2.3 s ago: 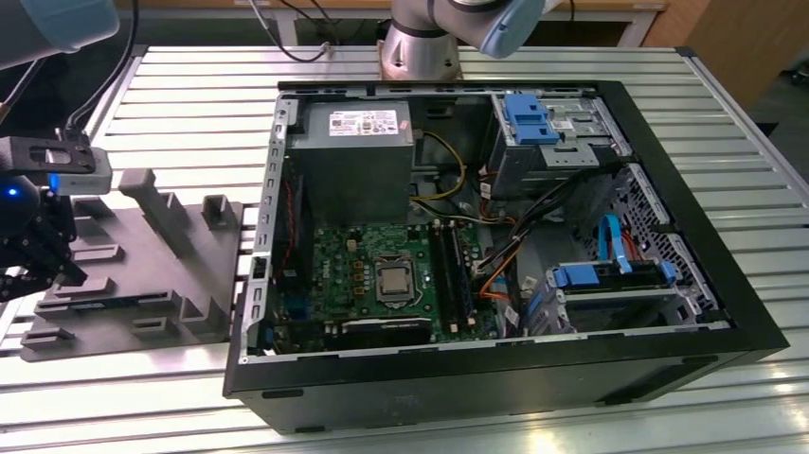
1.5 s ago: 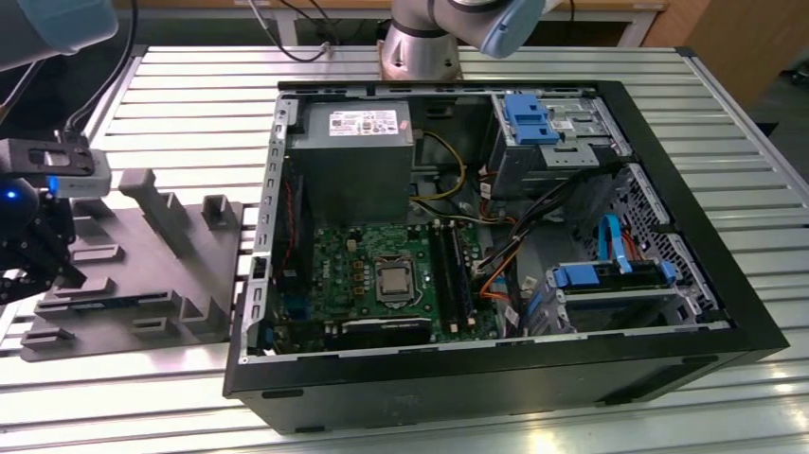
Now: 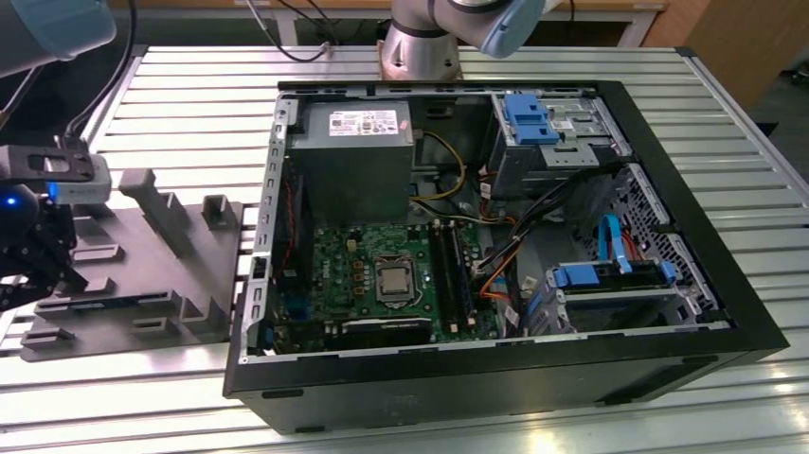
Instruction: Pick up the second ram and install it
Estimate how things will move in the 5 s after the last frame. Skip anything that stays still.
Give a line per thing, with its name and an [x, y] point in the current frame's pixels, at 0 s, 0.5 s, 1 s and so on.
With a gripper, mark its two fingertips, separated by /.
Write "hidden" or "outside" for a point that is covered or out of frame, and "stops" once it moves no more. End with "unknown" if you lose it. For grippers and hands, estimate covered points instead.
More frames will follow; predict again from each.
gripper: [73, 288]/[73, 289] [74, 289]/[74, 290] [76, 290]/[76, 291] [76, 290]/[75, 291] [78, 285]/[73, 296] [81, 280]/[70, 302] [80, 281]/[72, 303] [81, 282]/[73, 304] stops

